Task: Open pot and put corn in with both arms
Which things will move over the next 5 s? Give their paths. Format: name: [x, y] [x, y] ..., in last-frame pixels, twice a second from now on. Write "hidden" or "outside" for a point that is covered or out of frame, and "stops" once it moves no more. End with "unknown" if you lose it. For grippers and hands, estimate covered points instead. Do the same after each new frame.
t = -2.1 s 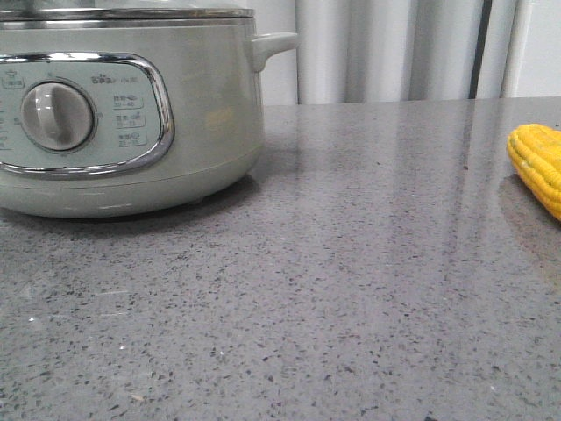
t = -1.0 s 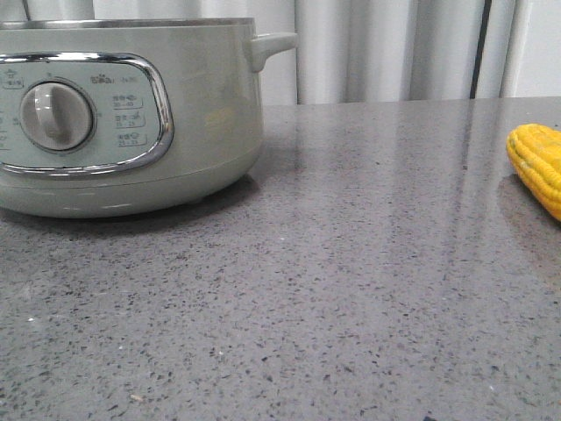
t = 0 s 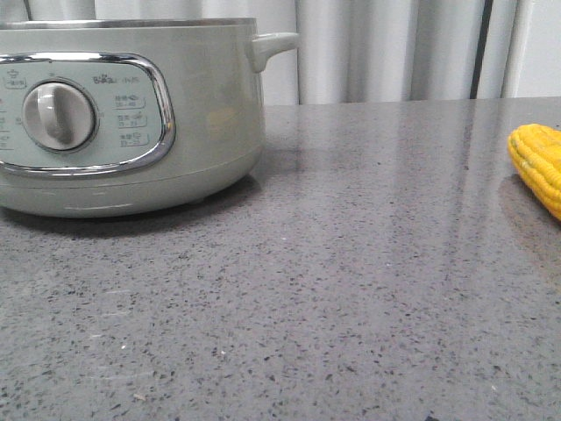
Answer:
yellow corn cob: [540, 165] [540, 165] [540, 165] [540, 165] [535, 162] hidden hidden [168, 6] hidden hidden hidden

